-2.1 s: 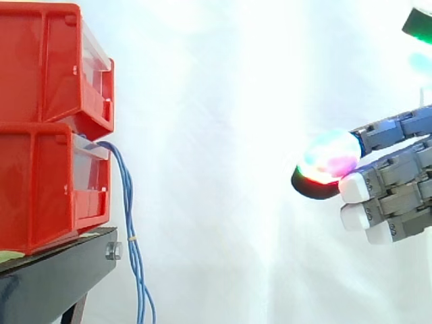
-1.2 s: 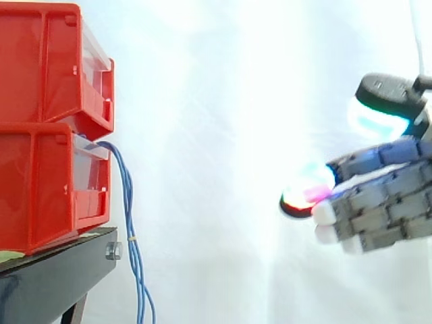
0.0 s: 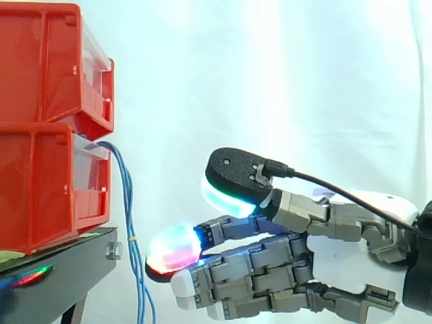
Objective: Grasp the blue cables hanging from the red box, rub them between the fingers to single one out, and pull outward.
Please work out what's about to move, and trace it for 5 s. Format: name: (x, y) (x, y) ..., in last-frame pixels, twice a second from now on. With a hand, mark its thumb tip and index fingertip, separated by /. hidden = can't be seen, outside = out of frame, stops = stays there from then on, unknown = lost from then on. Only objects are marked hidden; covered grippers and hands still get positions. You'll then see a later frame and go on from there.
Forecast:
blue cable bundle: (131, 228) (122, 228) (113, 228) (109, 228) (118, 226) (147, 224) (156, 225) (125, 229) (110, 229) (128, 231) (146, 221)
five-fingered robot hand: (212, 190)/(162, 255) (184, 223)/(123, 284) (160, 247)/(89, 307) (154, 237)/(83, 306) (156, 226)/(96, 288) (174, 187)/(125, 244) (191, 190)/(133, 249) (170, 232)/(104, 291) (135, 265)/(72, 318) (148, 241)/(92, 305) (154, 201)/(104, 267)

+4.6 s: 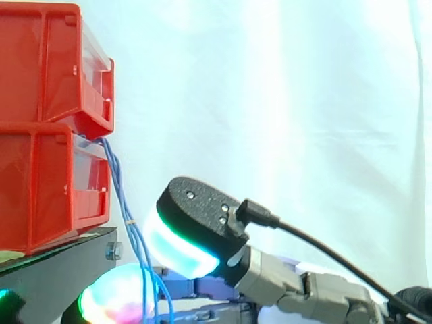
blue cable bundle: (134, 231) (149, 218) (164, 205) (170, 205) (188, 191) (186, 203) (184, 217) (200, 208) (207, 205) (208, 213) (213, 214)
five-fingered robot hand: (153, 234)/(98, 300) (155, 192)/(106, 259) (156, 151)/(113, 218) (150, 163)/(118, 210) (156, 136)/(129, 185) (162, 161)/(136, 207) (168, 188)/(144, 233) (180, 170)/(160, 227) (183, 172)/(175, 228) (200, 188)/(193, 247) (213, 185)/(205, 252)

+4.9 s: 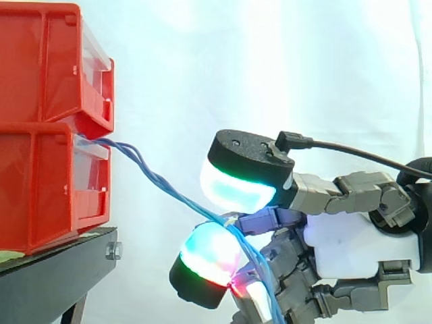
blue cable bundle: (211, 215) (220, 207) (229, 199) (236, 191) (242, 188) (244, 193) (239, 198) (238, 203) (240, 207) stops
five-fingered robot hand: (211, 184)/(203, 254) (223, 191)/(216, 243) (233, 187)/(225, 232) (240, 163)/(228, 221) (236, 168)/(238, 214) (249, 180)/(243, 221) (266, 200)/(244, 230) (258, 193)/(244, 234) (247, 186)/(246, 234) (251, 188)/(248, 234) (254, 194)/(248, 235)

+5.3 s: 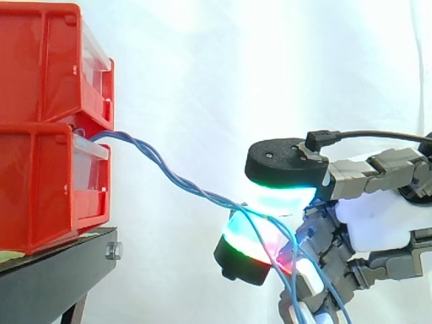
blue cable bundle: (242, 209) (239, 208) (239, 207) (239, 205) (239, 204) (239, 202) (237, 201) (236, 198) (234, 192) stops
five-fingered robot hand: (252, 198)/(247, 236) (238, 181)/(246, 233) (262, 188)/(247, 233) (256, 190)/(247, 234) (251, 191)/(246, 234) (246, 193)/(246, 235) (255, 189)/(246, 236) (259, 197)/(244, 236) (254, 200)/(239, 233) (253, 187)/(238, 226) (251, 172)/(240, 218)

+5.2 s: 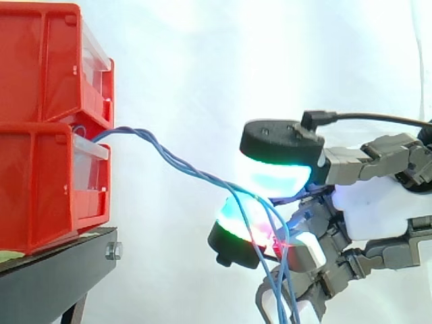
five-fingered robot hand: (245, 172)/(240, 218) (253, 174)/(239, 218) (261, 198)/(238, 218) (259, 196)/(236, 221) (257, 193)/(234, 224) (255, 184)/(236, 223) (252, 174)/(239, 222) (250, 164)/(242, 220) (267, 201)/(242, 215) (256, 194)/(229, 217) (248, 194)/(224, 222)

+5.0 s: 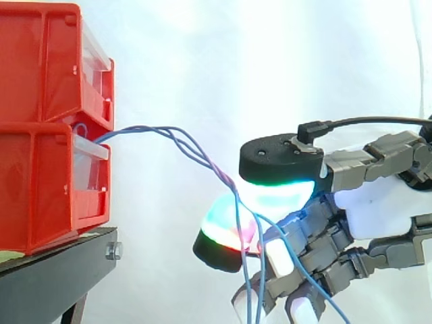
blue cable bundle: (233, 188) (240, 190) (231, 191) (227, 188) (230, 178) (231, 178) (230, 182) stops
five-fingered robot hand: (248, 194)/(224, 222) (252, 176)/(242, 219) (255, 180)/(248, 222) (260, 188)/(247, 220) (264, 195)/(237, 217) (253, 193)/(228, 221) (249, 195)/(229, 225) (249, 195)/(232, 227) (250, 194)/(236, 227) (251, 186)/(244, 223) (253, 178)/(251, 219)

